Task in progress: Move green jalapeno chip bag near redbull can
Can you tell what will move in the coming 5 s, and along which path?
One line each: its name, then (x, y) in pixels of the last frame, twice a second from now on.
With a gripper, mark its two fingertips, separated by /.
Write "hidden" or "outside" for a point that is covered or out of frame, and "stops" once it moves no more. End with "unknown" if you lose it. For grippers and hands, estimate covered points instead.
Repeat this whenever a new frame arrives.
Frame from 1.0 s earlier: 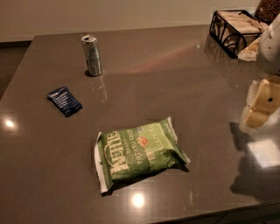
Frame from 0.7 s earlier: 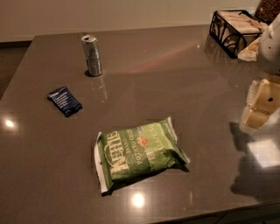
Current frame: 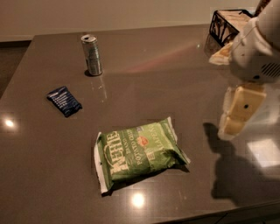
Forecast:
green jalapeno chip bag: (136, 153) (136, 153) (136, 153) (136, 153) (136, 153) (136, 152) (135, 143) (138, 117) (140, 91) (139, 78) (135, 72)
robot gripper: (225, 137)/(210, 61) (208, 158)/(186, 80) (189, 176)/(163, 95) (172, 182)/(146, 108) (157, 179)/(138, 119) (150, 164)/(140, 131) (147, 149)/(142, 136) (147, 123)/(144, 112) (147, 97)/(147, 88) (144, 85)/(144, 77) (138, 79)/(139, 72)

